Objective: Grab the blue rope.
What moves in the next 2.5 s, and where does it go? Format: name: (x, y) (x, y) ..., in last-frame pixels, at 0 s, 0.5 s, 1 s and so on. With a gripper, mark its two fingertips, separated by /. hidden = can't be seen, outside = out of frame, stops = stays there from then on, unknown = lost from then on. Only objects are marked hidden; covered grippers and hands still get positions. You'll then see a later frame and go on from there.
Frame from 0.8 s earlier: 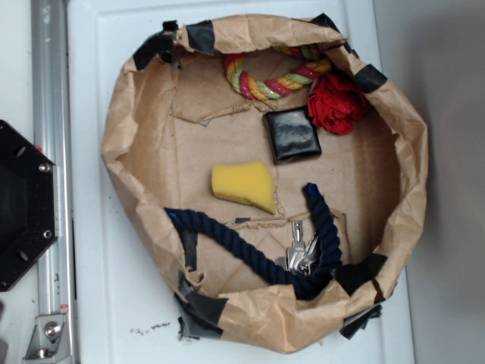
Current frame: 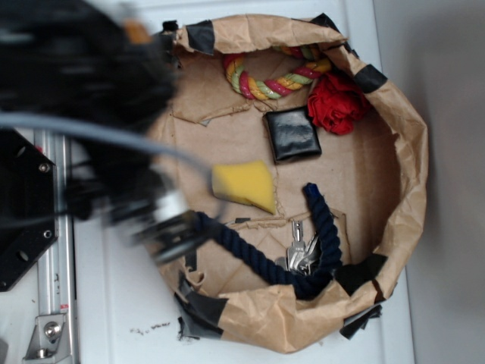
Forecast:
black robot gripper: (173, 231)/(125, 102) (277, 242)/(232, 120) (310, 255)/(269, 139) (339, 274)/(297, 161) (350, 284)/(313, 176) (356, 288)/(322, 186)

